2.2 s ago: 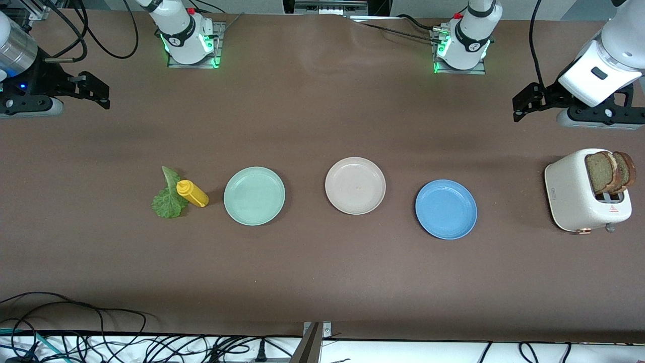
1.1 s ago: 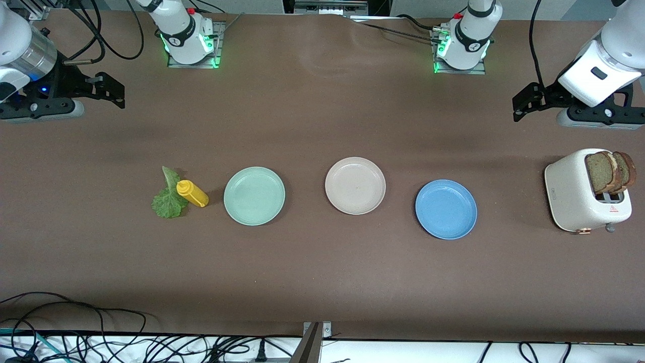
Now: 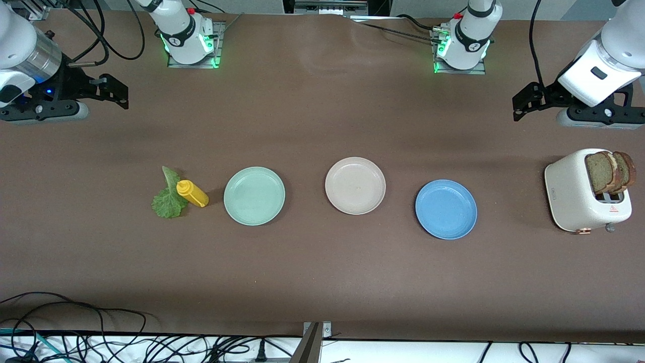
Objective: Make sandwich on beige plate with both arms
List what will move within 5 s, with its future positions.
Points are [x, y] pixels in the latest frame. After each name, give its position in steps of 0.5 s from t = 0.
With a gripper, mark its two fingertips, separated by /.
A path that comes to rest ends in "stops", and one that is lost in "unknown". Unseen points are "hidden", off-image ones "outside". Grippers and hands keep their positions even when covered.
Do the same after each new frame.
robot's left gripper: [516, 117]/[558, 119] [516, 117]/[558, 119] [516, 117]/[558, 119] [515, 117]/[557, 119] [514, 116]/[556, 119] [514, 116]/[556, 119] [514, 116]/[556, 119] [514, 116]/[556, 119] [512, 116]/[554, 119] [514, 126]/[554, 127] [545, 152]/[581, 150]

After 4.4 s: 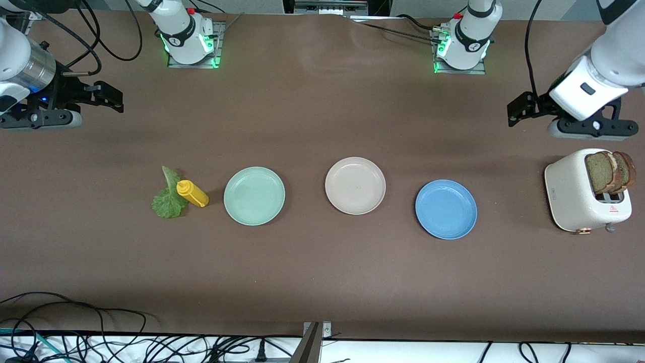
green lettuce leaf: [169, 197] [169, 197] [169, 197] [169, 197] [169, 197] [169, 197] [169, 197] [169, 197] [169, 197] [167, 197] [155, 197]
robot's left gripper: [511, 122]/[552, 124] [540, 147]/[576, 144] [578, 163]/[613, 162] [592, 166]/[627, 164] [587, 169]/[618, 167] [592, 169]/[606, 168] [604, 167]/[609, 167] [613, 158]/[617, 158] [552, 161]/[556, 163] [442, 156]/[445, 158] [374, 183]/[376, 185]
robot's right gripper: [80, 112]/[120, 109] [84, 115]/[123, 112] [97, 132]/[131, 131] [107, 150]/[138, 151] [122, 160]/[150, 162] [132, 165]/[159, 166] [142, 172]/[167, 172] [150, 174]/[175, 172] [155, 175]/[178, 173] [163, 176]/[177, 175] [169, 177]/[170, 177]

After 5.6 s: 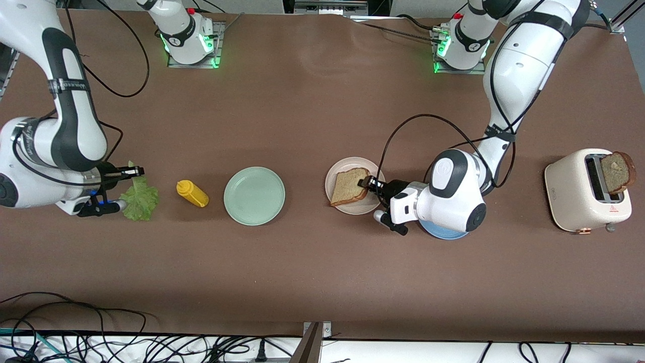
green lettuce leaf: [139, 197] [129, 190] [137, 184] [168, 178] [219, 173] [271, 171] [302, 172] [334, 173] [350, 175] stops
robot's left gripper: [359, 182]/[361, 183] [361, 175]/[362, 176] [362, 176]/[368, 182] [383, 182]/[399, 200] [416, 178]/[437, 199] [462, 157]/[492, 177] [492, 144]/[528, 162] [524, 137]/[562, 149] [533, 145]/[572, 155] stops
robot's right gripper: [141, 171]/[142, 171] [131, 162]/[132, 162] [134, 154]/[135, 154] [169, 145]/[171, 145] [228, 140]/[229, 140] [287, 146]/[288, 146] [326, 144]/[327, 144] [351, 147]/[352, 147] [359, 153]/[360, 153] [360, 155]/[365, 156] [351, 155]/[369, 159]

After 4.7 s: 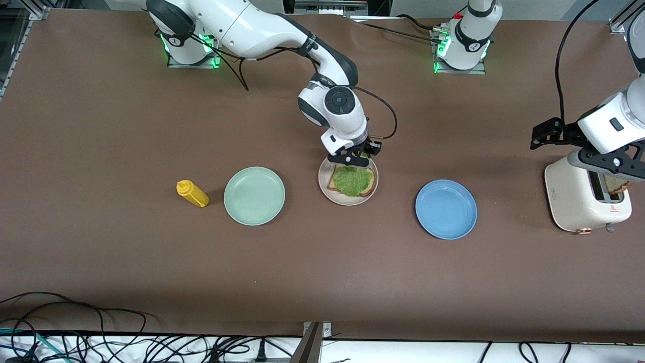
robot's right gripper: [358, 154]/[368, 156] [341, 159]/[363, 164] [306, 156]/[334, 165] [251, 151]/[284, 157] [210, 151]/[245, 152] [157, 153]/[192, 149] [143, 150]/[175, 137] [125, 168]/[153, 149] [137, 177]/[158, 155] [145, 188]/[161, 164] [161, 194]/[174, 171]

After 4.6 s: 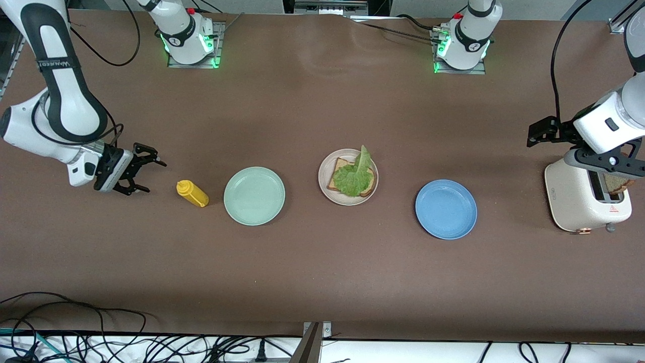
yellow mustard bottle: [192, 193] [192, 193] [192, 193] [192, 193] [192, 193] [192, 193] [194, 195] [199, 198] [207, 195] [222, 189] [257, 178]
robot's right gripper: [148, 189]/[164, 166] [163, 195]/[176, 171] [170, 200]/[182, 176] [180, 203]/[191, 178] [188, 205]/[199, 181] [191, 208]/[201, 183] [200, 204]/[205, 189] [202, 206]/[207, 196] [200, 203]/[206, 193] [218, 191]/[225, 181] [245, 175]/[254, 166]

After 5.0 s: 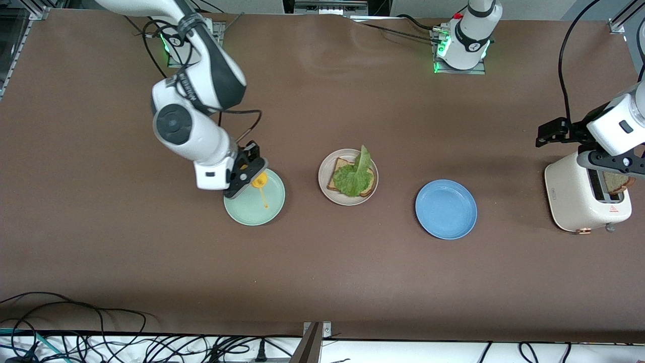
yellow mustard bottle: [256, 178] [285, 163] [290, 157] [294, 151] [305, 151] [308, 151] [306, 151] [306, 152] [306, 152] [303, 152] [292, 153]
robot's right gripper: [244, 176]/[253, 167] [265, 158]/[275, 151] [272, 151]/[282, 145] [281, 149]/[290, 144] [291, 150]/[298, 144] [295, 151]/[301, 146] [290, 150]/[296, 144] [289, 152]/[295, 145] [290, 152]/[296, 145] [288, 152]/[293, 146] [276, 153]/[283, 146]

